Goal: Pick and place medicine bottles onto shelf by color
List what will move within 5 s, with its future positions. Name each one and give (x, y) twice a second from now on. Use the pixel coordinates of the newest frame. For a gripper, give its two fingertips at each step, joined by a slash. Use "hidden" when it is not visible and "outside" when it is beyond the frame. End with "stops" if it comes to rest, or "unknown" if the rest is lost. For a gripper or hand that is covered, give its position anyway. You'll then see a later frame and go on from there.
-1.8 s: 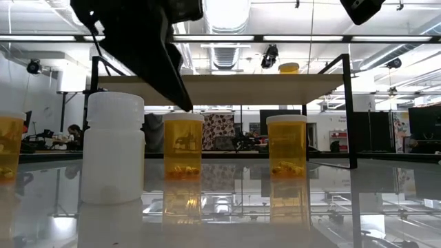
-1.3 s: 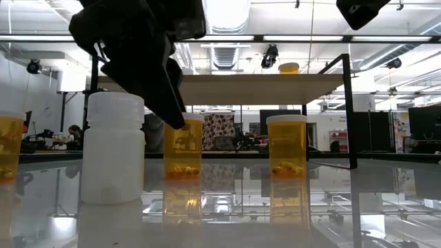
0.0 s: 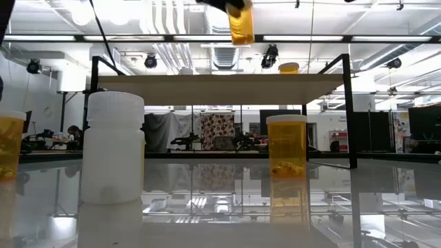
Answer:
amber pill bottle with white cap: (240, 21) (232, 58) (225, 77) stops
amber pill bottle with white cap: (5, 146) (5, 146) (5, 146) (5, 146) (5, 146) (5, 146) (5, 146) (5, 146) (5, 146) (25, 128) (75, 82)
robot's left gripper: (239, 19)/(242, 12) (229, 53)/(234, 50) (224, 73)/(229, 71) (224, 73)/(229, 71) (221, 61)/(228, 57) outside outside outside/(6, 78) outside/(4, 122) outside outside

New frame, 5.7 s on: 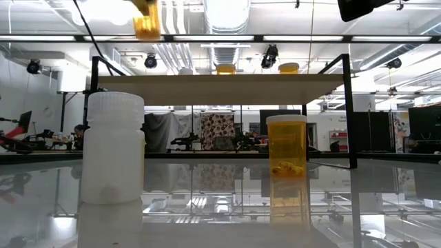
amber pill bottle with white cap: (145, 18) (154, 57) (147, 74) (148, 78) stops
robot's left gripper: (149, 21)/(151, 8) (156, 58)/(159, 53) (149, 75)/(152, 72) (149, 81)/(153, 79) (150, 82)/(154, 80) (149, 73)/(152, 69) (205, 2)/outside outside outside outside outside
robot's right gripper: outside outside outside outside outside outside outside outside outside/(358, 12) (428, 57)/(432, 66) outside

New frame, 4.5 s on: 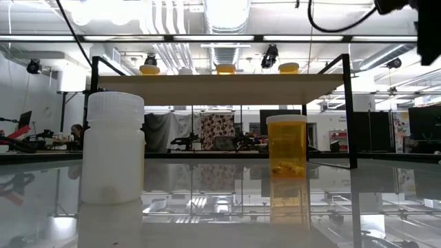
robot's right gripper: (428, 57)/(432, 66) outside outside outside outside outside outside outside (285, 30)/(284, 35) (301, 55)/(299, 60) (306, 59)/(303, 65)

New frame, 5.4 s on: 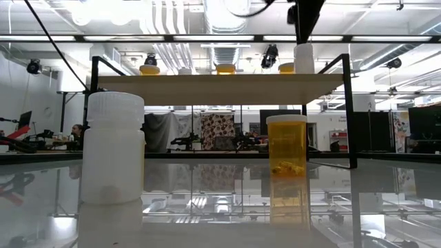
white plastic bottle: (114, 149) (114, 149) (114, 149) (114, 149) (114, 149) (114, 149) (114, 149) (114, 149) (112, 141) (135, 67) (153, 25)
robot's left gripper: outside outside outside outside outside (146, 45)/outside (143, 64)/(108, 25) (129, 131)/(94, 122) (128, 131)/(111, 127) (155, 20)/outside (152, 22)/(154, 16)
robot's right gripper: (303, 41)/(301, 50) (299, 5)/(296, 14) outside outside outside outside outside outside stops

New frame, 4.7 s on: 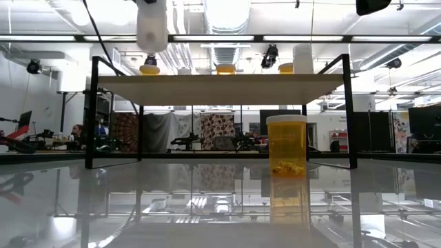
white plastic bottle: (152, 21) (154, 28) (141, 49) (138, 62) stops
robot's left gripper: (156, 17)/(153, 5) (154, 27)/(157, 21) (143, 46)/(147, 44) (139, 60)/(145, 59) (136, 64)/(143, 63) (133, 66)/(143, 65) (143, 48)/(152, 42) outside outside outside outside

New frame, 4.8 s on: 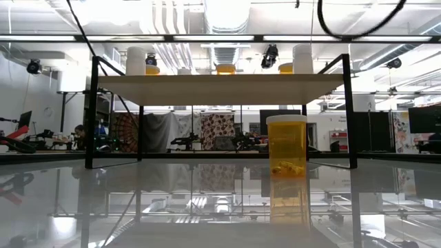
clear bottle with white cap: hidden hidden hidden hidden hidden hidden hidden (254, 36) (258, 56) (256, 63) (255, 66)
robot's right gripper: outside outside outside outside outside outside outside (257, 36)/(259, 43) (262, 54)/(264, 59) (261, 62)/(262, 67) (261, 59)/(263, 67)

